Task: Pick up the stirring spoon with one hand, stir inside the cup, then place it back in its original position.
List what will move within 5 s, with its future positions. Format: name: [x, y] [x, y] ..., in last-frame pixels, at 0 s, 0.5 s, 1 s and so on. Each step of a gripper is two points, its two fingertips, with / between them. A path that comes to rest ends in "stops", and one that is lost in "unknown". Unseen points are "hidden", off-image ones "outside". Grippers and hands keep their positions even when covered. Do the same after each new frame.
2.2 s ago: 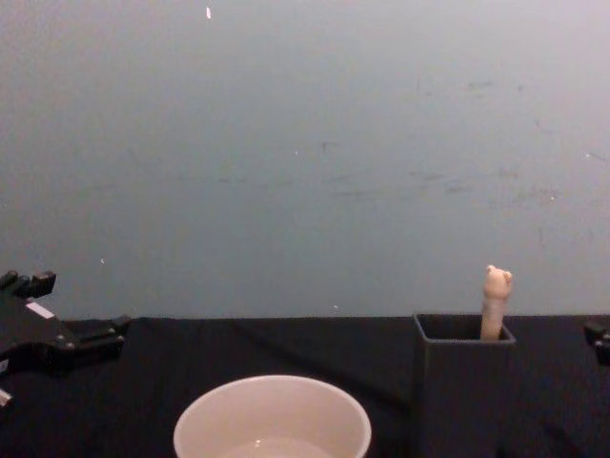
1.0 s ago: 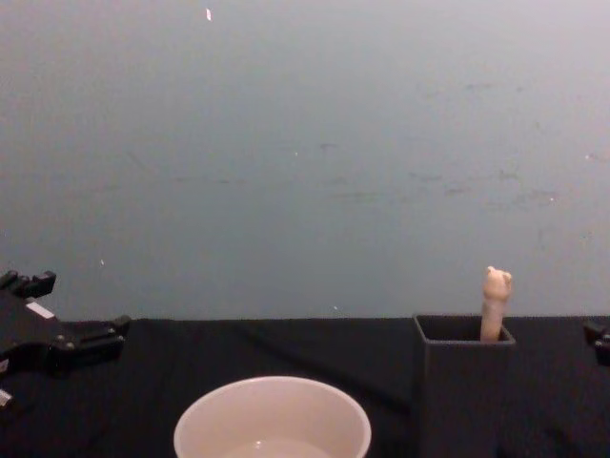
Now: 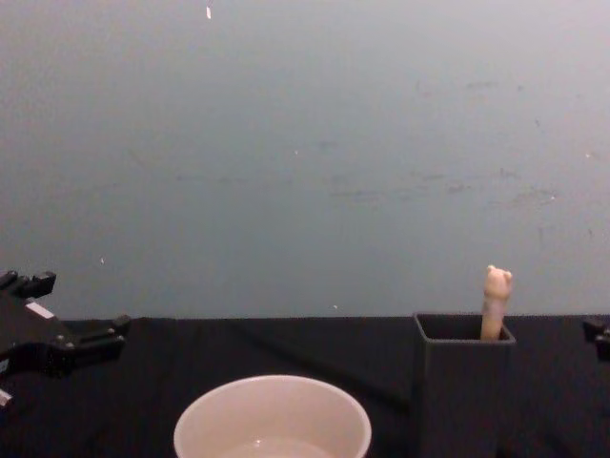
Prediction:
metal spoon with bear-shaped handle: [486, 363] [486, 363] [486, 363] [486, 363] [486, 363] [486, 363] [487, 362] [479, 344] [479, 234] [442, 178] [356, 232]
robot's right gripper: [595, 328]/outside [569, 330]/outside [494, 318]/[550, 291] [454, 301]/[513, 278] [449, 299]/[508, 276] [455, 296]/[500, 279] [472, 290]/[489, 284] [467, 272]/[480, 267] [479, 152]/[492, 150] [462, 66]/[475, 65] [350, 137]/[364, 133]

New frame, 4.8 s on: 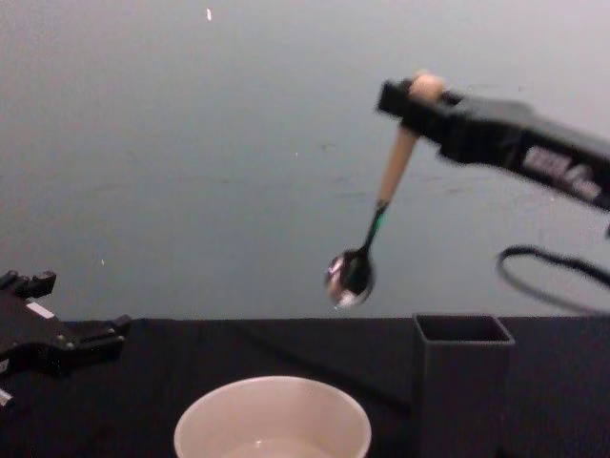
metal spoon with bear-shaped handle: [385, 191] [314, 295] [281, 360] [294, 366] [313, 363] [322, 395] [275, 390] [295, 371] [308, 369] [327, 380] [308, 413]
robot's right gripper: [392, 97]/[406, 95] [307, 206]/[320, 199] [263, 279]/[277, 268] [264, 298]/[277, 286] [292, 287]/[305, 275] [303, 319]/[315, 304] [252, 316]/[267, 303] [275, 297]/[289, 285] [285, 295]/[299, 284] [317, 298]/[329, 286] [300, 339]/[313, 324]

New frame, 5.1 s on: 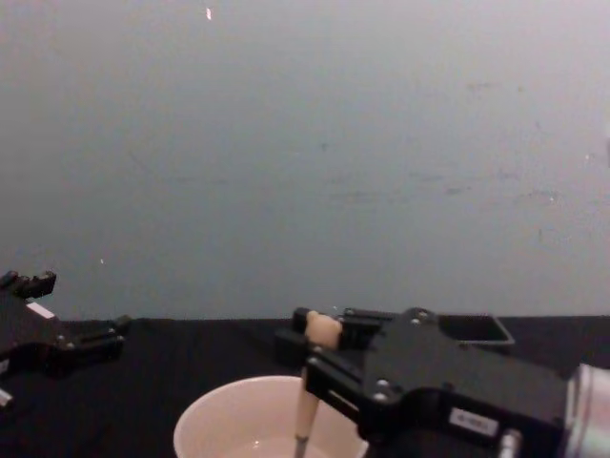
metal spoon with bear-shaped handle: [304, 420] [281, 395] [301, 373] [321, 369] [311, 391] [283, 403] [297, 371] [313, 369] [300, 371] [287, 373] [294, 351]
robot's right gripper: [288, 341]/[301, 326] [254, 315]/[268, 302] [282, 300]/[296, 289] [301, 297]/[315, 285] [311, 320]/[324, 307] [256, 328]/[270, 315] [277, 296]/[292, 286] [302, 294]/[316, 284] [310, 325]/[324, 313] [255, 317]/[269, 305] [276, 292]/[290, 282]

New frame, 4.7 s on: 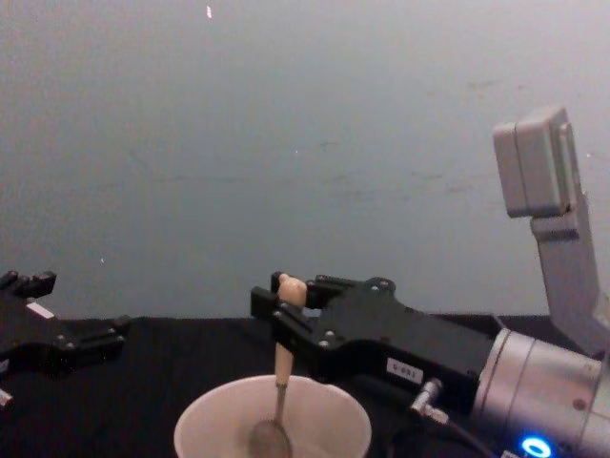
metal spoon with bear-shaped handle: [282, 374] [302, 335] [321, 296] [354, 242] [430, 192] [470, 204] [476, 228] [476, 264] [467, 303] [463, 327] [465, 342]
robot's right gripper: [259, 302]/[274, 290] [278, 290]/[292, 280] [287, 273]/[301, 263] [340, 156]/[354, 149] [442, 85]/[455, 80] [471, 120]/[484, 115] [473, 138]/[486, 133] [472, 180]/[484, 177] [457, 226]/[470, 223] [453, 249]/[466, 247] [451, 267]/[464, 264]

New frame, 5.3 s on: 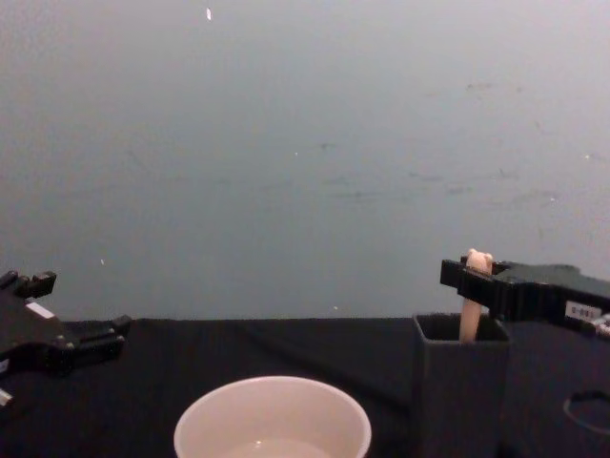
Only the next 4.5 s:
metal spoon with bear-shaped handle: [467, 347] [469, 352] [471, 357] [474, 362] stops
robot's right gripper: [452, 273]/[465, 270] [452, 272]/[466, 269] [437, 272]/[474, 265] [426, 275]/[487, 263] [458, 184]/[521, 180] [520, 241]/[592, 225] [510, 328]/[580, 309] [511, 325]/[581, 306] stops

